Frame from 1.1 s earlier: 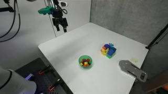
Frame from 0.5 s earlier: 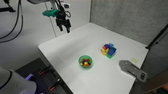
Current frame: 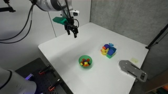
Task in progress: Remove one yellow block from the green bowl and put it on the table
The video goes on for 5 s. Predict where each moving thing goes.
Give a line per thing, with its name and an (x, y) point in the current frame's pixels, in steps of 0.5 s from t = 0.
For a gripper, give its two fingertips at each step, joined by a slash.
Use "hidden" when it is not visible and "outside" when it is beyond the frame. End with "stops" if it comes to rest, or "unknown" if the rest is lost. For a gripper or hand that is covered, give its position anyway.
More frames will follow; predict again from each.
small yellow block: (86, 63) (86, 63) (86, 63) hidden hidden (86, 63) (85, 62) (84, 58) (82, 50) (76, 49) (75, 51)
gripper: (75, 38)/(70, 35) (82, 49)/(77, 45) (84, 59)/(80, 54) (86, 65)/(81, 60) (88, 64)/(82, 60) (88, 65)/(83, 61) (86, 63)/(85, 62) (87, 59)/(85, 58) (83, 50)/(81, 50) (77, 50)/(75, 49) (78, 52)/(75, 51)

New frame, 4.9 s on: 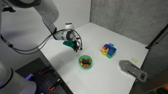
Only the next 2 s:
gripper: (77, 52)/(75, 51) (80, 51)/(75, 49) (80, 46)/(75, 44) (82, 43)/(76, 41) (78, 39)/(73, 35)

